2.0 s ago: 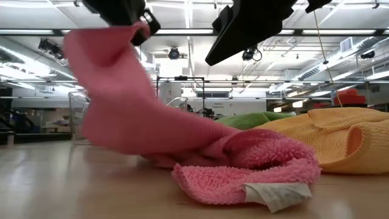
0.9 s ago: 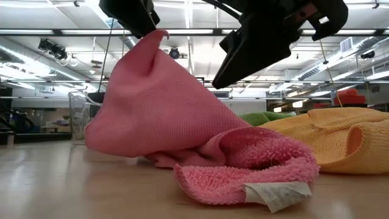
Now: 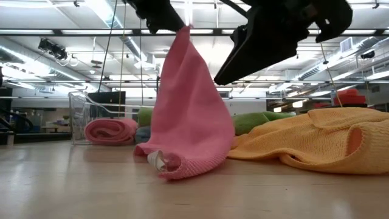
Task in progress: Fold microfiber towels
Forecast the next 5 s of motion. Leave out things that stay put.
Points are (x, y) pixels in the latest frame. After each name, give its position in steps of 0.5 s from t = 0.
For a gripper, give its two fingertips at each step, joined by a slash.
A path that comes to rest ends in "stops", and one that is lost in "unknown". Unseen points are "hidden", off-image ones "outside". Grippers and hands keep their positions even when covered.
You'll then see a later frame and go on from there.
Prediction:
pink microfiber towel: (188, 122) (190, 111) (198, 91) (182, 79) (190, 71) (187, 84) (182, 102) (176, 120) stops
robot's left gripper: (187, 31)/(187, 30) (190, 7)/(190, 7) outside outside outside outside outside (175, 28)/(175, 27) (176, 31)/(176, 30) (176, 31)/(176, 30) (177, 27)/(177, 27)
robot's right gripper: (221, 81)/(217, 82) (197, 61)/(196, 61) (196, 28)/(196, 29) outside outside outside (205, 21)/(202, 28) (211, 37)/(210, 44) (187, 37)/(193, 45) (182, 53)/(190, 55) (178, 27)/(184, 35)

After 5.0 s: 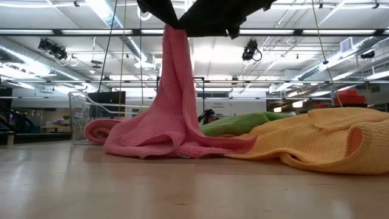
pink microfiber towel: (176, 122) (176, 122) (176, 122) (175, 136) (174, 141) (174, 141) (174, 141) (174, 141) (178, 132) (184, 125) (186, 123)
robot's left gripper: (177, 27)/(177, 27) (173, 28)/(173, 28) (173, 26)/(173, 26) (175, 25)/(175, 25) (146, 73)/(142, 73) (139, 107)/(125, 113) (141, 126)/(129, 133) (140, 132)/(139, 133) (180, 88)/(180, 89) (188, 75)/(188, 75) (198, 67)/(197, 67)
robot's right gripper: (178, 27)/(184, 35) (178, 29)/(181, 33) (179, 29)/(181, 31) (181, 32)/(183, 35) (201, 66)/(200, 71) (199, 62)/(198, 69) (197, 60)/(198, 68) (201, 58)/(200, 68) (202, 55)/(201, 61) (203, 62)/(202, 65) (207, 69)/(206, 71)

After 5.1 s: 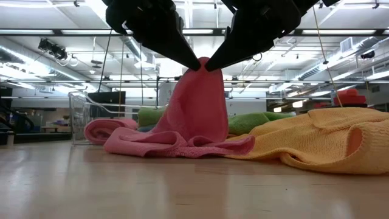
pink microfiber towel: (187, 123) (187, 123) (187, 123) (187, 124) (187, 124) (187, 124) (187, 124) (187, 125) (164, 115) (142, 106) (151, 109)
robot's left gripper: (198, 66)/(198, 66) (199, 65)/(199, 65) (187, 77)/(186, 77) (142, 116)/(136, 119) (135, 123)/(118, 131) (135, 125)/(119, 135) (131, 130)/(117, 138) (135, 130)/(124, 138) (129, 124)/(128, 125) (118, 54)/(117, 54) (97, 31)/(94, 31)
robot's right gripper: (207, 69)/(206, 71) (207, 73)/(207, 73) (207, 74)/(207, 74) (209, 77)/(209, 77) (209, 77)/(209, 77) (209, 76)/(209, 76) (209, 77)/(209, 77) (209, 77)/(209, 77) (209, 77)/(209, 77) (209, 62)/(209, 62) (213, 18)/(213, 18)

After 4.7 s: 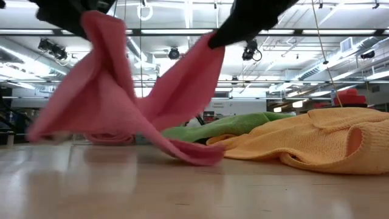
pink microfiber towel: (132, 102) (164, 114) (182, 122) (186, 124) (187, 124) (187, 124) (177, 115) (172, 96) (166, 85) (155, 80) (146, 82)
robot's left gripper: (107, 44)/(106, 44) (96, 37)/(91, 36) (89, 82)/(87, 81) (112, 117)/(110, 112) (109, 127)/(109, 122) (111, 124)/(111, 123) (94, 74)/(94, 74) (115, 3)/(115, 3) outside outside outside
robot's right gripper: (210, 47)/(210, 47) (215, 12)/(215, 12) (215, 31)/(215, 31) (210, 40)/(210, 40) (210, 37)/(210, 37) (210, 38)/(210, 38) (217, 29)/(217, 29) outside outside outside (236, 1)/(236, 1)

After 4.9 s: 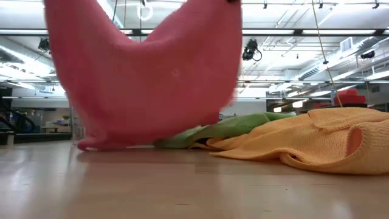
pink microfiber towel: (146, 76) (148, 108) (150, 130) (156, 133) (159, 136) (154, 141) (152, 134) (155, 137) (158, 143) (157, 141) (152, 143)
robot's left gripper: outside outside (36, 45)/(34, 44) (90, 60)/(89, 59) (85, 41)/(81, 39) (68, 77)/(61, 76) (63, 44)/(61, 43) (90, 100)/(90, 100) (97, 125)/(97, 125) (94, 117)/(93, 118) (90, 120)/(89, 120)
robot's right gripper: outside (279, 38)/(278, 38) (344, 40)/(338, 44) (370, 71)/(362, 74) (338, 58)/(332, 61) (287, 65)/(283, 67) (274, 63)/(271, 65) (238, 91)/(237, 92) (243, 114)/(242, 114) (227, 111)/(227, 111) (230, 129)/(228, 129)

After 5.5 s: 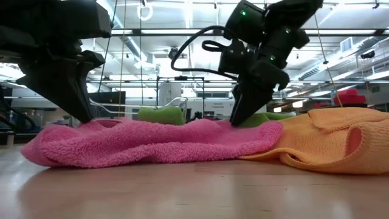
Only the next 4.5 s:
pink microfiber towel: (152, 143) (151, 143) (151, 143) (151, 143) (151, 143) (151, 143) (145, 140) (139, 137) (141, 137) (145, 141)
robot's left gripper: (89, 120)/(88, 121) (88, 121)/(87, 121) (87, 115)/(80, 117) (71, 137)/(63, 141) (73, 158)/(58, 163) (83, 156)/(76, 158) (77, 130)/(76, 130) (59, 109)/(59, 109) (49, 116)/(48, 116) (58, 138)/(56, 138)
robot's right gripper: (233, 126)/(230, 126) (222, 93)/(217, 97) (224, 100)/(217, 105) (234, 92)/(223, 98) (234, 92)/(223, 98) (233, 92)/(223, 97) (237, 105)/(229, 107) (242, 147)/(233, 145) (246, 150)/(238, 148) (247, 150)/(240, 149)

